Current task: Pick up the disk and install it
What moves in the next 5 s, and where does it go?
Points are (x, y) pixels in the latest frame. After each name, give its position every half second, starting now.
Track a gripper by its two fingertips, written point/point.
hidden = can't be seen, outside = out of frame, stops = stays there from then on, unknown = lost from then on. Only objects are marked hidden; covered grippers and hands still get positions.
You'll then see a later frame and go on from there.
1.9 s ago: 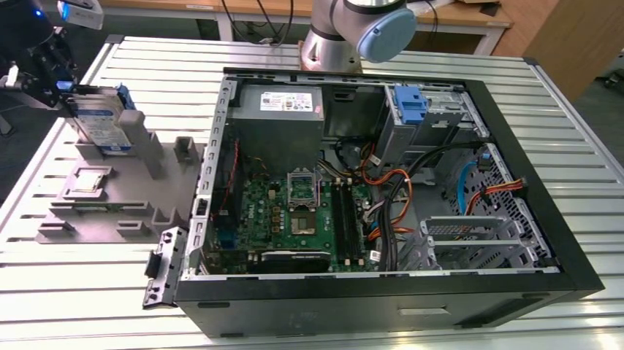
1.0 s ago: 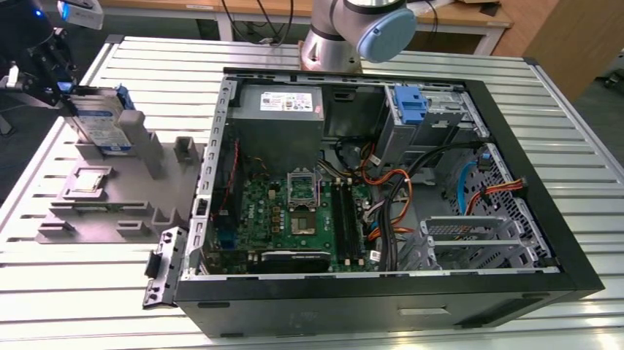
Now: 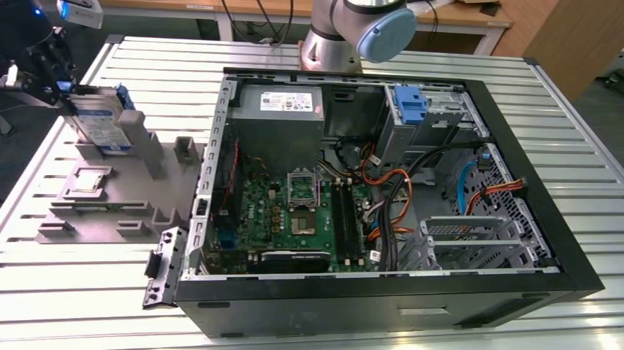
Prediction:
gripper: (74, 103)/(67, 115) (73, 101)/(66, 114) (72, 100)/(65, 112) (71, 99)/(64, 111) (71, 98)/(64, 111) (71, 98)/(64, 111) (69, 95)/(61, 107) stops

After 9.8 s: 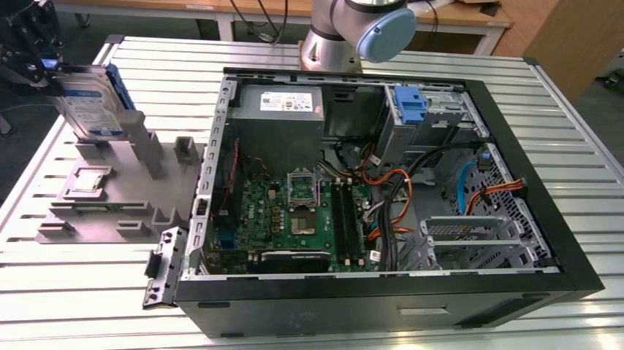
hard disk in blue caddy: (94, 103) (93, 102) (90, 97) (87, 90) (87, 90) (87, 90) (86, 89) stops
gripper: (61, 83)/(54, 95) (60, 81)/(52, 94) (60, 81)/(52, 93) (53, 69)/(44, 82) (53, 69)/(44, 82) (52, 69)/(44, 82) (50, 67)/(42, 80) stops

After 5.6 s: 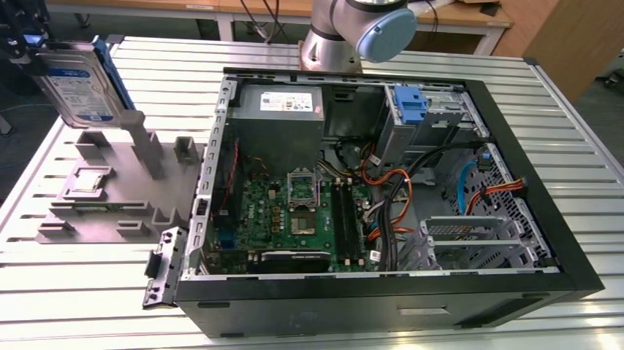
hard disk in blue caddy: (83, 84) (82, 82) (81, 80) (80, 78) (79, 76) (79, 76) (78, 74) (77, 72) (76, 71) stops
gripper: (47, 62)/(38, 75) (46, 60)/(37, 73) (45, 59)/(36, 71) (44, 58)/(35, 70) (42, 53)/(32, 66) (41, 52)/(32, 65) (41, 52)/(31, 64) (39, 48)/(29, 61) stops

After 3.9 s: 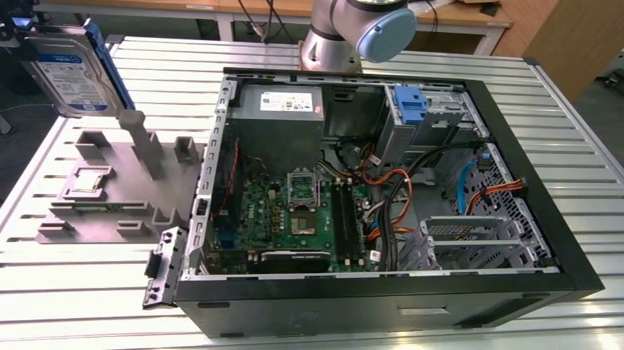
gripper: (38, 47)/(28, 60) (38, 47)/(28, 59) (37, 46)/(27, 59) (37, 46)/(27, 58) (34, 41)/(24, 54) (34, 41)/(23, 53) stops

